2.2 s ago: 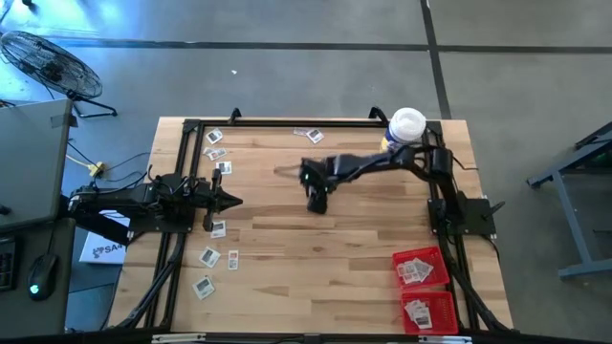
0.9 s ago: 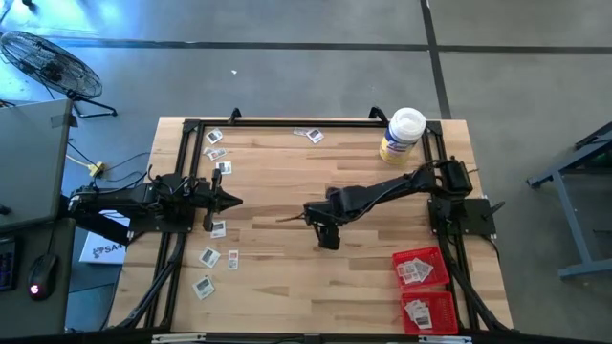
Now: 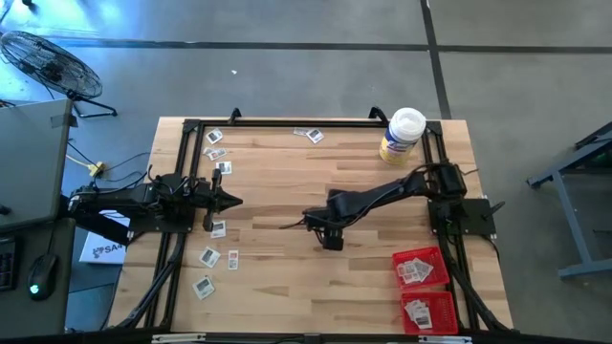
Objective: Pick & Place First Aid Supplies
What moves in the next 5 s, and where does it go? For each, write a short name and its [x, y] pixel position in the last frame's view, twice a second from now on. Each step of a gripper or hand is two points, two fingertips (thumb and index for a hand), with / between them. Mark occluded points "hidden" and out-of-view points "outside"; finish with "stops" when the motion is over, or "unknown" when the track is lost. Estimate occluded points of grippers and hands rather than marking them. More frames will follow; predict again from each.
robot's right gripper: [331, 228]/[332, 216] [331, 235]/[332, 224] [336, 232]/[336, 227] [335, 231]/[335, 229] [327, 228]/[327, 228] [337, 237]/[337, 237] [331, 230]/[333, 223] [328, 234]/[329, 228] stops

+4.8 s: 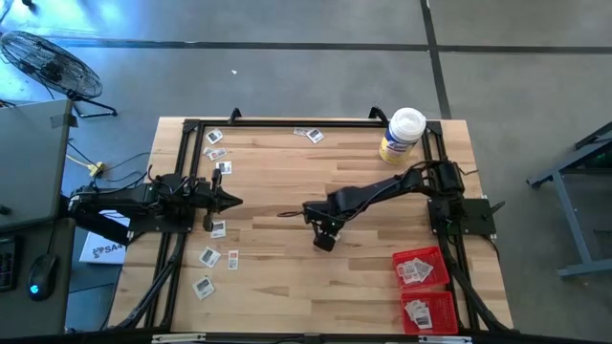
small white first aid packet: [333, 236] [338, 236] [338, 236] [338, 236] [339, 236] [339, 236] [346, 238] hidden hidden hidden hidden
robot's right gripper: [328, 229]/[329, 229] [330, 224]/[330, 224] [327, 227]/[329, 222] [329, 232]/[331, 224] [334, 233]/[335, 226] [336, 231]/[336, 230] [336, 228]/[336, 228] [372, 272]/[372, 272] [416, 304]/[416, 304] [423, 306]/[424, 302] [388, 284]/[393, 273]

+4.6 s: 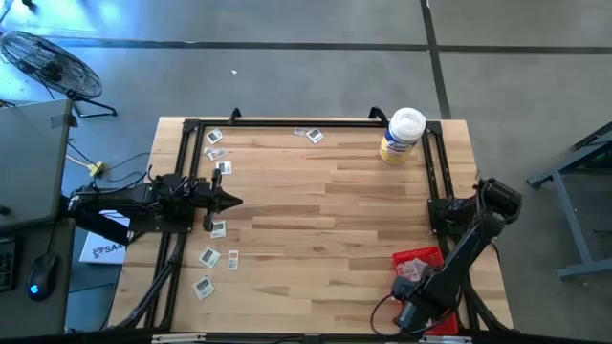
small white first aid packet: [315, 136] [315, 136] [315, 136] [315, 136] [315, 136] hidden hidden [315, 136] hidden hidden [328, 159]
robot's right gripper: [421, 309]/[424, 303] [377, 271]/[381, 261] [341, 220]/[346, 211] [311, 178]/[317, 170] [318, 139]/[325, 133] [308, 132]/[313, 127] [309, 141]/[314, 136] [314, 142]/[317, 135] [328, 157]/[329, 150] [328, 178]/[327, 169] [325, 180]/[326, 171]

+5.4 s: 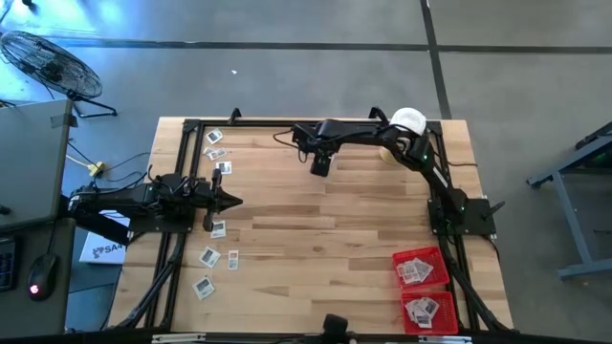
small white first aid packet: [328, 159] hidden hidden hidden [312, 221] [312, 221] [313, 217] hidden hidden hidden hidden
robot's right gripper: [324, 156]/[326, 148] [328, 168]/[329, 160] [318, 211]/[318, 203] [312, 220]/[313, 211] [307, 219]/[309, 211] [302, 217]/[304, 208] [307, 219]/[309, 211] [310, 213]/[310, 213] [306, 207]/[306, 207] [323, 225]/[323, 225] [364, 275]/[364, 275]

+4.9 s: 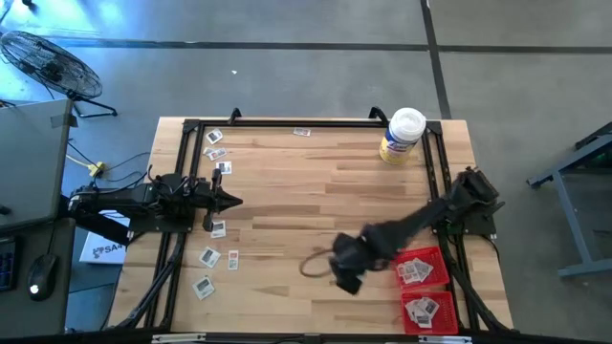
robot's right gripper: [353, 263]/[353, 263] [417, 312]/[417, 312] [426, 307]/[427, 306] [393, 303]/[397, 295] [328, 228]/[331, 219] [301, 182]/[305, 176] [287, 144]/[293, 136] [293, 135]/[298, 130] [302, 140]/[304, 133] [306, 142]/[305, 133] [311, 145]/[309, 136]

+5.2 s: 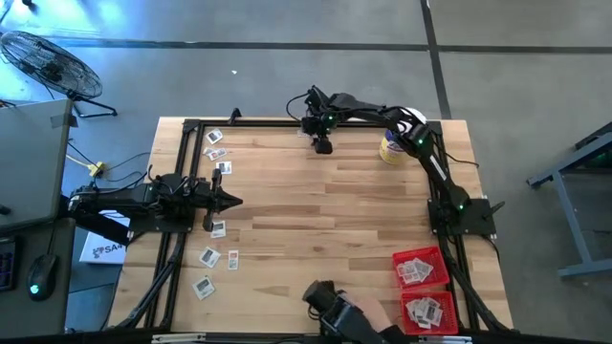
narrow white sachet: [305, 133] [311, 136] [313, 137] [320, 145] [321, 165] hidden hidden [327, 181] [328, 180] [332, 179] [333, 178]
human hand: [344, 311]/[341, 294] [350, 317]/[347, 301] [349, 314]/[346, 298] [353, 327]/[351, 313] [348, 342]/[351, 334] outside outside outside outside outside outside
robot's right gripper: [316, 145]/[315, 136] [333, 154]/[331, 145] [318, 142]/[317, 133] [331, 158]/[329, 150] [339, 175]/[336, 167] [338, 192]/[335, 184] [323, 191]/[322, 183] [320, 191]/[320, 184] [322, 189]/[321, 183] [323, 187]/[322, 180] [329, 192]/[329, 186]

